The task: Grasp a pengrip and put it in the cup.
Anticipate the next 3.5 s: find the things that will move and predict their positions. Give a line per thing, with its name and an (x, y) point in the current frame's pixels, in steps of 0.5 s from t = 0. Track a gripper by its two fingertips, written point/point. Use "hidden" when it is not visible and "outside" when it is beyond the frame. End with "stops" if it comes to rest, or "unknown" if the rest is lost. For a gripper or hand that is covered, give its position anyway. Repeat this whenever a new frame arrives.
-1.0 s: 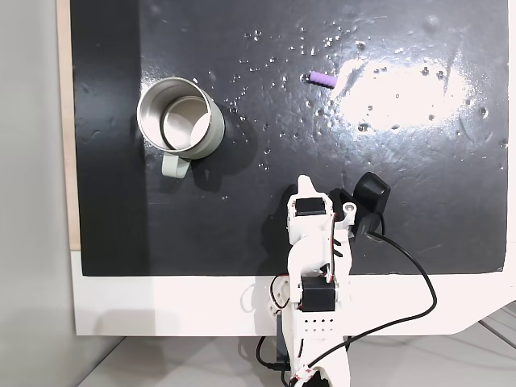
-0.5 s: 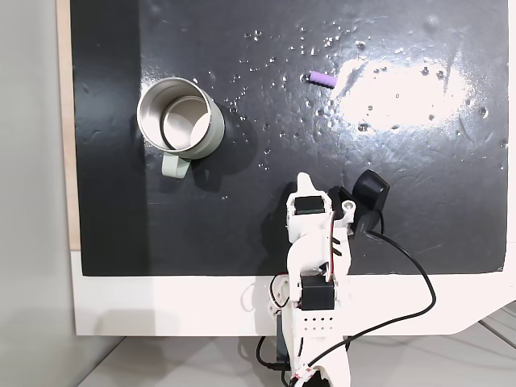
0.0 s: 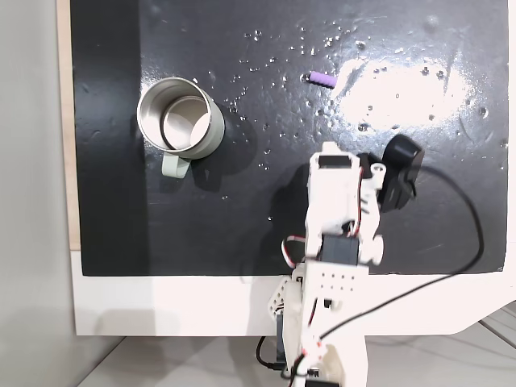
white robot gripper: (329, 143)/(328, 149) (349, 123)/(347, 131) (343, 97)/(339, 119) (334, 77)/(331, 102) (332, 72)/(329, 94) (318, 74)/(316, 93) (301, 77)/(301, 94) (284, 80)/(285, 95)

